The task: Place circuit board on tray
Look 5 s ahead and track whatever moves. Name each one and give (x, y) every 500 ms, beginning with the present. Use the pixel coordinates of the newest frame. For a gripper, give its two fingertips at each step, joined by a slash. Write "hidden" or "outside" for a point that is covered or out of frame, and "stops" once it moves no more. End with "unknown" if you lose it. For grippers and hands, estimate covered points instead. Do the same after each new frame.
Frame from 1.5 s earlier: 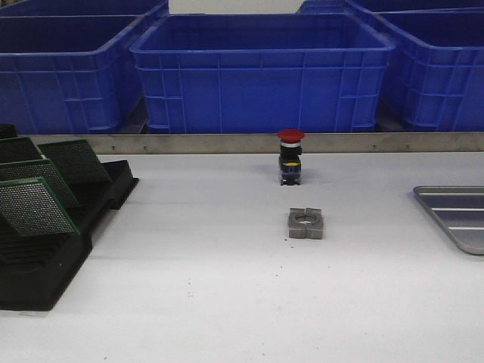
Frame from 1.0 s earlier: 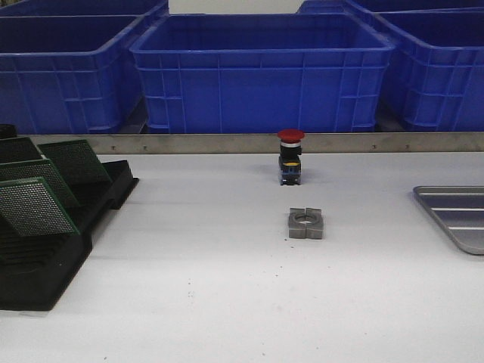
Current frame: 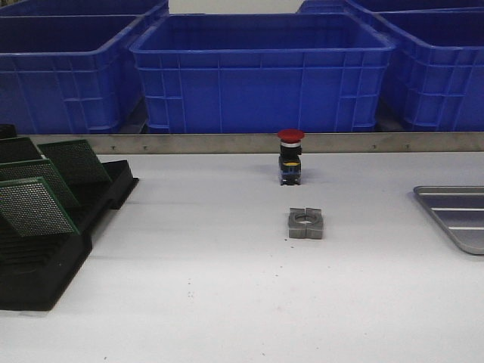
green perforated circuit board: hidden hidden hidden hidden hidden (2, 193) (129, 216) (161, 241) (164, 239) (178, 226) (188, 216)
robot's left gripper: outside outside outside outside outside outside (138, 224)/(138, 225) (173, 260)/(172, 260) (176, 257)/(175, 258) (189, 244)/(189, 245) (202, 232)/(202, 233)
robot's right gripper: outside outside outside outside outside outside outside outside outside outside (334, 232)/(349, 202)

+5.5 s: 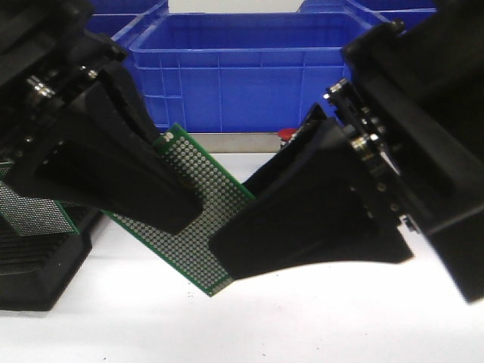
green perforated circuit board: (193, 211) (194, 211) (329, 169) hidden hidden hidden hidden hidden hidden hidden hidden
green perforated circuit board: (32, 208) (32, 208) (32, 208) (32, 208) (32, 208) (32, 208) (30, 208) (39, 182) (95, 140) (192, 134) (230, 130)
robot's left gripper: (208, 225)/(208, 225) (218, 187)/(207, 242) (217, 153)/(216, 206) (217, 152)/(217, 205) (203, 117)/(203, 168) (76, 112)/(68, 158) (57, 194)/(48, 227) (54, 190)/(54, 191) (140, 133)/(140, 133) (254, 123)/(254, 124) (256, 126)/(256, 127)
robot's right gripper: (196, 252)/(212, 229) (203, 224)/(204, 223) (335, 179)/(335, 179) outside outside outside outside (479, 89)/outside (385, 98)/(401, 77) (272, 157)/(289, 120) (248, 143)/(250, 142)

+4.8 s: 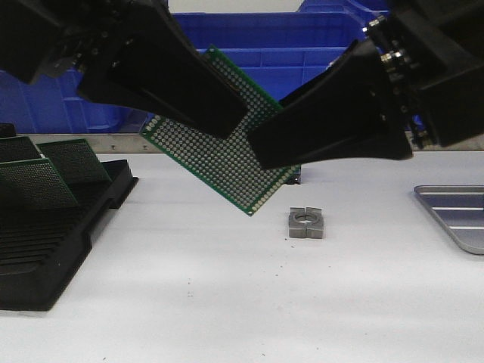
green perforated circuit board: (231, 131) (261, 134) (388, 150) (482, 168) (475, 201) (469, 225) stops
robot's left gripper: (257, 127)/(257, 127) (254, 116)/(259, 136) (248, 101)/(260, 128) (248, 100)/(262, 126) (248, 100)/(261, 126) (209, 24)/(210, 26) outside outside outside outside outside
robot's right gripper: (245, 146)/(259, 138) (249, 140)/(250, 140) (365, 185)/(365, 185) outside outside outside outside outside outside stops

